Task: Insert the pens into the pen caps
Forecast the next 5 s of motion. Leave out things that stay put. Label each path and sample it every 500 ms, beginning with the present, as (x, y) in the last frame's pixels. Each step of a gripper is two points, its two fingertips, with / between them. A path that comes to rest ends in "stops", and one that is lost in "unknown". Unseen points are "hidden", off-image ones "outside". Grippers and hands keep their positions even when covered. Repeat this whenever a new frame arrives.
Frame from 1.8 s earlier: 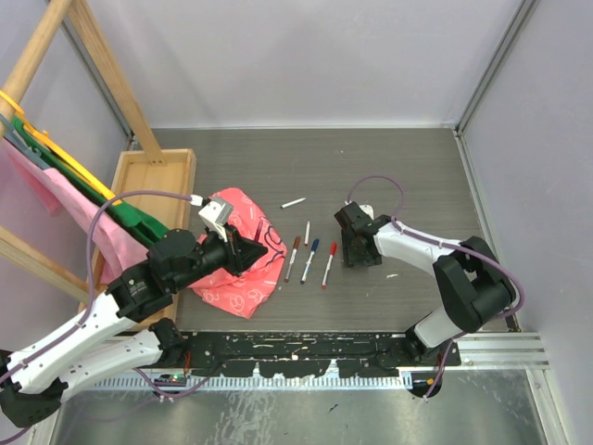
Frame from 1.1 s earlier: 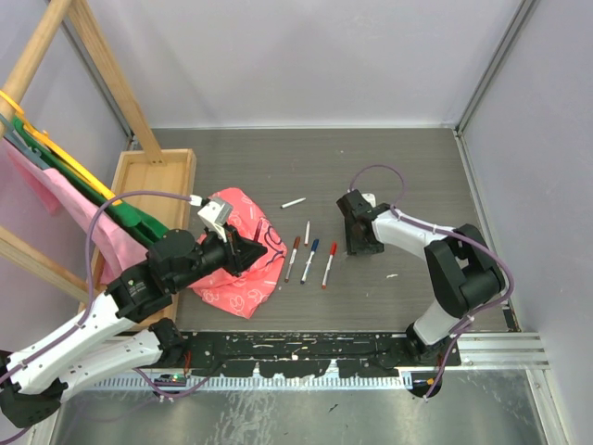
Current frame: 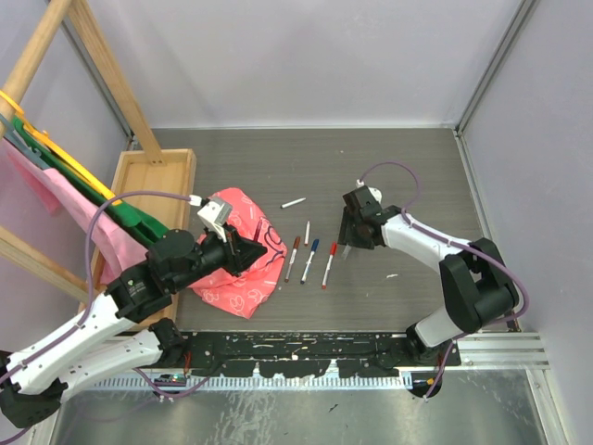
dark red pen: (256, 239) (254, 239) (255, 239) (263, 241) (298, 259) (313, 249) (318, 245) (322, 244) stops
clear pen cap: (347, 252) (348, 252) (349, 252) hidden (363, 203) (357, 200) (343, 205) (340, 206) (338, 209) (334, 213) (334, 213)
robot's left gripper: (263, 246)/(265, 247) (262, 245)/(264, 246) (262, 245)/(264, 246) (268, 247)/(270, 249) (301, 265)/(303, 267) (316, 257)/(319, 259) (323, 252)/(326, 254) (328, 252)/(330, 255) stops
robot's right gripper: (343, 242)/(358, 245) (343, 251)/(356, 253) (348, 251)/(353, 252) (352, 230)/(357, 231) (361, 203)/(366, 203) (355, 198)/(358, 197) (340, 203)/(342, 203) (340, 203)/(341, 203) (339, 206)/(339, 205) (333, 210)/(334, 209) (334, 210)/(335, 209)

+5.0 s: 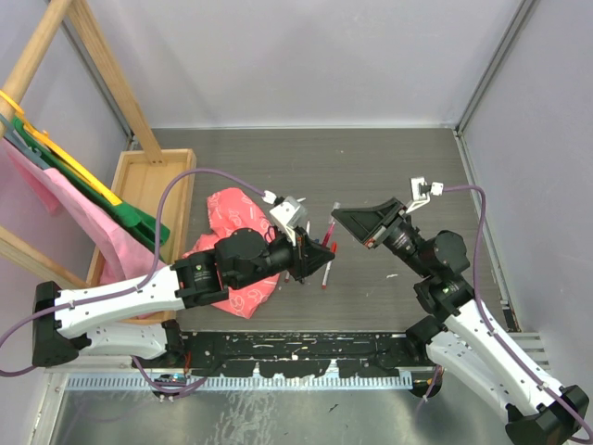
dark red pen: (324, 242) (325, 240) (325, 240) (325, 240) (326, 240) (327, 239) (327, 229) (321, 220) (316, 226) (316, 231) (317, 233)
clear pen cap: (334, 213) (335, 210) (337, 210) (336, 211) (335, 213) (333, 214) (331, 205) (324, 198) (324, 205) (325, 209) (326, 212)
robot's left gripper: (331, 251)/(333, 253) (331, 251)/(334, 253) (331, 251)/(334, 253) (331, 249)/(334, 251) (332, 245)/(335, 247) (334, 241)/(337, 243) (335, 242)/(337, 244) (332, 227)/(334, 229) (323, 234)/(326, 237) (321, 240)/(324, 242) (323, 240)/(325, 243)
robot's right gripper: (334, 210)/(335, 209) (336, 207)/(336, 207) (337, 206)/(338, 205) (336, 208)/(337, 207) (333, 211)/(334, 210) (332, 212)/(333, 210) (331, 214)/(332, 212) (335, 208)/(339, 199) (341, 188)/(349, 182) (324, 188)/(330, 185) (321, 196)/(325, 192)

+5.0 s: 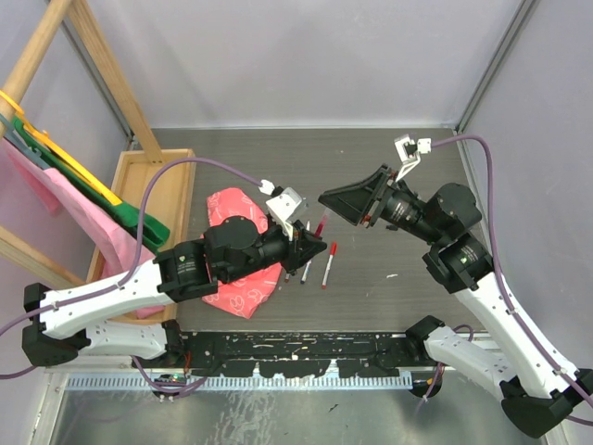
dark red pen: (317, 233) (314, 232) (307, 235) hidden hidden (296, 244) (299, 239) (304, 221) (302, 211) stops
clear pen cap: (326, 212) (322, 211) hidden hidden hidden hidden hidden (309, 199) (305, 188) stops
robot's left gripper: (323, 240)/(325, 243) (319, 237)/(322, 239) (314, 234)/(316, 237) (299, 247)/(302, 250) (293, 253)/(296, 256) (300, 246)/(302, 249) (306, 239)/(309, 242) (309, 226)/(312, 229) (311, 218)/(313, 221) stops
robot's right gripper: (320, 196)/(324, 193) (315, 196)/(317, 194) (303, 201)/(306, 199) (295, 225)/(298, 223) (293, 229)/(296, 228) (295, 214)/(299, 213) (297, 204)/(303, 202) (293, 213)/(304, 207) (292, 200)/(309, 192) (294, 199)/(309, 190) (304, 204)/(323, 189)

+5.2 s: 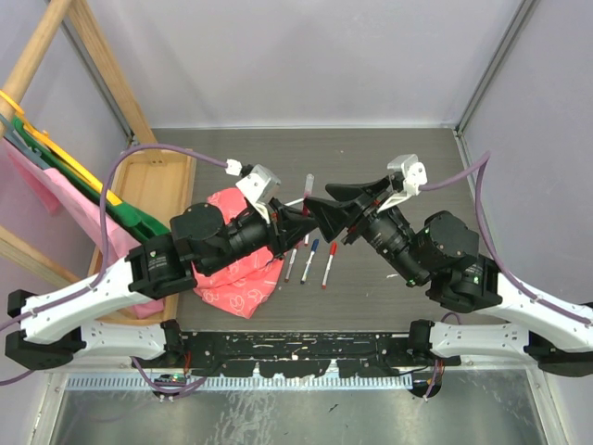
dark red pen: (305, 209) (311, 212) (316, 222) (314, 241) (318, 255) (331, 243) (328, 228) (305, 237) hidden (349, 262) (348, 266)
clear pen cap: (309, 186) (316, 190) (323, 201) hidden hidden hidden (334, 210) (308, 222) hidden hidden hidden
robot's left gripper: (315, 217)/(318, 220) (319, 222)/(322, 225) (321, 228)/(324, 230) (313, 246)/(316, 249) (307, 268)/(310, 271) (340, 253)/(343, 256) (331, 240)/(334, 242) (302, 251)/(305, 253) (309, 260)/(312, 261) (341, 260)/(344, 261) (349, 269)/(352, 270)
robot's right gripper: (306, 196)/(326, 184) (308, 185)/(318, 180) (316, 193)/(318, 192) (313, 219)/(316, 219) (314, 242)/(316, 242) (338, 223)/(346, 223) (359, 219)/(374, 217) (348, 224)/(368, 222) (366, 225)/(390, 228) (380, 233)/(408, 241) (397, 238)/(423, 249)

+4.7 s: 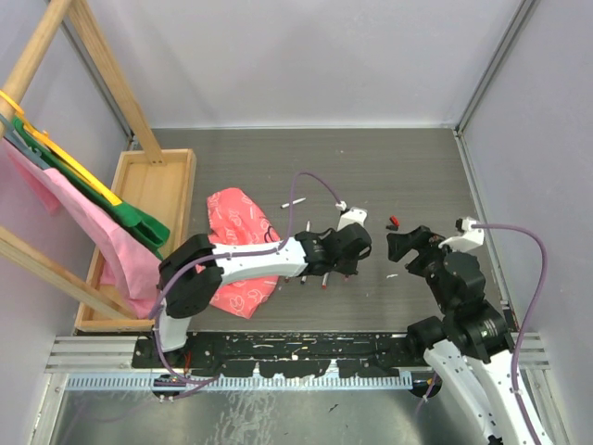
robot's left gripper: (351, 263)/(354, 264) (349, 270)/(351, 271) (343, 270)/(350, 272) (341, 264)/(349, 266) (324, 230)/(337, 234) (285, 214)/(296, 217) (287, 197)/(298, 203) (288, 204)/(295, 209) (285, 209)/(291, 214) (287, 207)/(293, 213) (285, 185)/(295, 196)
robot's right gripper: (390, 234)/(417, 245) (402, 240)/(427, 247) (398, 240)/(424, 246) (394, 240)/(420, 246) (389, 240)/(415, 248) (383, 242)/(409, 251) (374, 245)/(400, 253) (371, 247)/(397, 255) stops

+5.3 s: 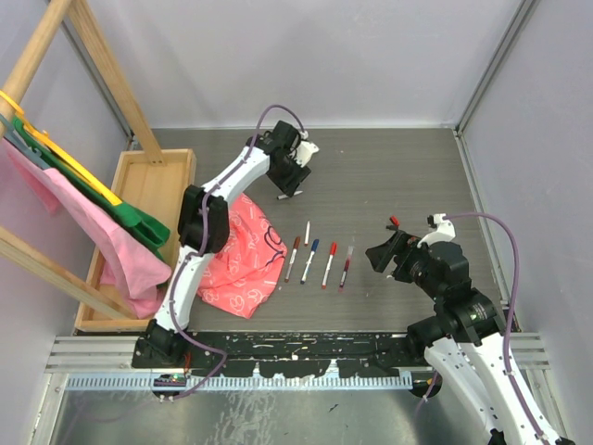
white pen: (289, 195) (289, 194) (288, 194) (293, 182) (302, 162) (313, 202) (321, 240) (321, 240) (321, 241) stops
robot's left gripper: (282, 185)/(292, 195) (282, 193)/(290, 200) (283, 197)/(288, 201) (286, 200)/(287, 202) (298, 171)/(299, 172) (305, 200)/(307, 201) (317, 246)/(319, 247) (319, 247)/(321, 248) stops
robot's right gripper: (368, 251)/(394, 258) (367, 252)/(393, 259) (367, 252)/(393, 259) (367, 252)/(393, 259) (369, 246)/(388, 253) (369, 231)/(382, 237) (356, 225)/(366, 230) (349, 222)/(356, 227) (321, 237)/(328, 240) (320, 232)/(328, 234) (321, 231)/(323, 231)

